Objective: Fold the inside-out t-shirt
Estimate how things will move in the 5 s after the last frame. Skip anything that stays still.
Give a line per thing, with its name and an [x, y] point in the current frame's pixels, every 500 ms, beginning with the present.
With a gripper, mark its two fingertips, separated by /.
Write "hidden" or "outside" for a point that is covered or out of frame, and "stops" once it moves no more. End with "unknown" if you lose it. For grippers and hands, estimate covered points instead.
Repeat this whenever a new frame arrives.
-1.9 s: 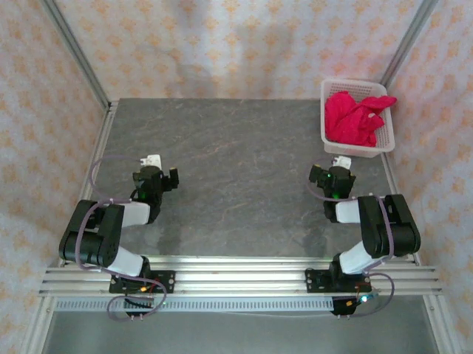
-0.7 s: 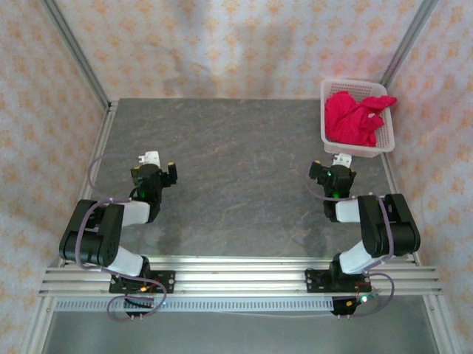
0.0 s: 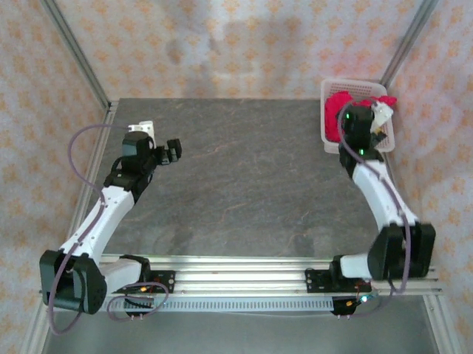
red t-shirt: [353, 119] [353, 119] [352, 115] [350, 111] [338, 108] [291, 137] [246, 185] [246, 185] [246, 185] [239, 174] [247, 151]
robot's left gripper: [147, 145]/[174, 142] [137, 156]/[164, 146] [133, 161]/[158, 148] [139, 158]/[158, 146] [148, 157]/[164, 146] [155, 157]/[169, 146] [176, 171]/[191, 163] [207, 175]/[221, 171] [215, 153]/[216, 153] [160, 135]/[160, 135] [107, 115]/[107, 114]
robot's right gripper: [353, 109]/[375, 128] [352, 112]/[366, 128] [351, 127]/[351, 127] [360, 96]/[360, 96] [357, 53]/[357, 53] [269, 69]/[269, 69] [247, 127]/[262, 135] [275, 179]/[289, 186] [272, 204]/[285, 210] [286, 167]/[286, 167] [329, 120]/[329, 120]

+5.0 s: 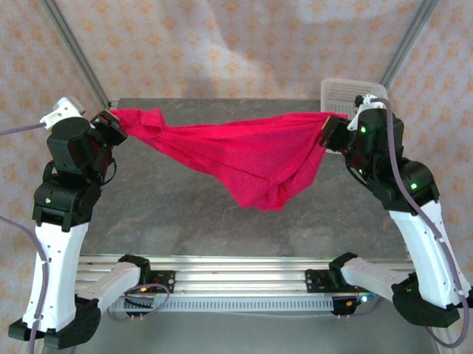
red t-shirt: [247, 151] [246, 162] [244, 173] [244, 176] [244, 176] [232, 146] [207, 138] [216, 168] [224, 184] [229, 191] [231, 176]
robot's left gripper: [107, 115]/[107, 114] [153, 149]/[154, 149] [155, 157]/[155, 157] [158, 160]/[158, 160] [158, 161]/[159, 160] [133, 122]/[133, 122] [59, 114]/[59, 114] [142, 89]/[142, 88] [150, 127]/[172, 116] [158, 186]/[173, 178] [171, 149]/[183, 142]
robot's right gripper: [329, 120]/[329, 120] [292, 136]/[305, 139] [280, 182]/[289, 185] [265, 190]/[274, 193] [269, 190]/[269, 190] [283, 110]/[283, 110] [313, 85]/[313, 85] [305, 92]/[305, 92] [286, 122]/[301, 128] [266, 185]/[281, 190] [276, 143]/[288, 149]

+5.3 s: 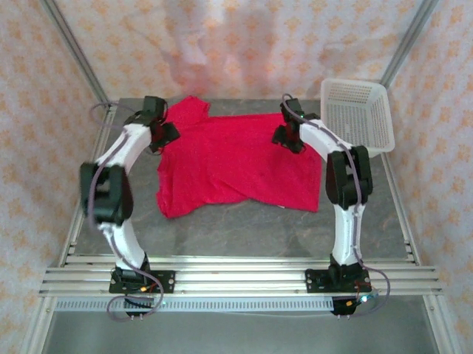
red t-shirt: [233, 159] [233, 159] [233, 159] [232, 158] [231, 154] [231, 151] [234, 151] [236, 153] stops
robot's left gripper: [159, 144]/[173, 136] [141, 210]/[151, 203] [149, 206]/[155, 201] [154, 202]/[159, 198] [160, 199]/[160, 199] [166, 198]/[166, 198] [176, 207]/[180, 200] [170, 177]/[176, 171] [187, 151]/[192, 147] [188, 160]/[192, 156] [178, 154]/[181, 152]
robot's right gripper: [277, 142]/[290, 147] [259, 172]/[272, 175] [249, 180]/[263, 182] [248, 176]/[262, 178] [252, 175]/[264, 178] [262, 146]/[272, 150] [269, 146]/[280, 150] [263, 154]/[276, 156] [238, 203]/[249, 204] [223, 197]/[224, 197] [222, 192]/[223, 192]

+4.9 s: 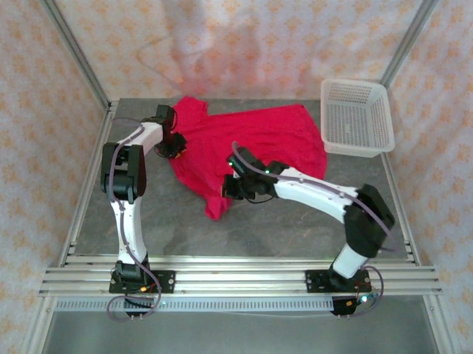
red t-shirt: [239, 151] [239, 153] [239, 154] [231, 163] [225, 172] [228, 175] [238, 184] [242, 189] [239, 186] [236, 178] [236, 178]
robot's left gripper: [178, 154]/[182, 151] [164, 151]/[172, 147] [181, 186]/[188, 182] [151, 158]/[156, 154] [176, 152]/[185, 148] [177, 163]/[185, 160] [223, 145]/[234, 143] [184, 130]/[198, 126] [186, 153]/[197, 150] [175, 133]/[185, 128] [187, 145]/[201, 141]
robot's right gripper: [225, 194]/[225, 194] [242, 186]/[257, 190] [283, 170]/[297, 175] [258, 214]/[273, 214] [257, 146]/[271, 150] [268, 159]/[281, 163] [252, 208]/[265, 211] [266, 158]/[279, 163] [265, 128]/[276, 134] [285, 129]/[294, 135] [265, 147]/[277, 152]

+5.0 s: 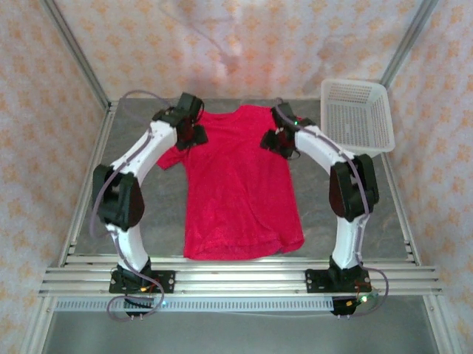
red t-shirt: [236, 178] [236, 173] [237, 160] stops
robot's left gripper: [187, 144]/[200, 140] [191, 161]/[203, 157] [182, 150]/[193, 147] [182, 180]/[194, 176] [181, 189]/[193, 185] [181, 188]/[193, 184] [180, 186]/[191, 182] stops
robot's right gripper: [266, 146]/[278, 151] [267, 159]/[279, 164] [274, 147]/[285, 151] [264, 195]/[277, 194] [259, 200]/[271, 201] [263, 204]/[263, 204] [259, 204]/[270, 204] [264, 208]/[267, 208] [267, 208]/[267, 208] [285, 207]/[299, 212] [282, 201]/[293, 210]

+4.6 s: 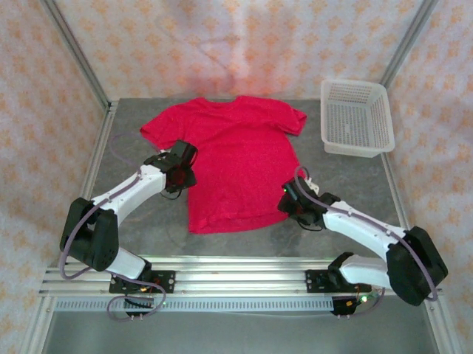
robot's left gripper: [177, 184]/[189, 180] [177, 184]/[188, 180] [178, 184]/[188, 180] [178, 184]/[188, 180] [193, 178]/[205, 176] [230, 193]/[245, 205] [248, 199]/[261, 214] [252, 188]/[265, 202] [250, 186]/[251, 187] [248, 177]/[258, 185] [253, 180]/[273, 196]
robot's right gripper: [285, 204]/[298, 211] [281, 200]/[292, 210] [282, 200]/[291, 209] [287, 203]/[287, 203] [289, 192]/[289, 192] [291, 191]/[291, 191] [290, 181]/[290, 181] [293, 178]/[293, 178] [298, 176]/[298, 176] [293, 179]/[293, 179] [295, 165]/[295, 165]

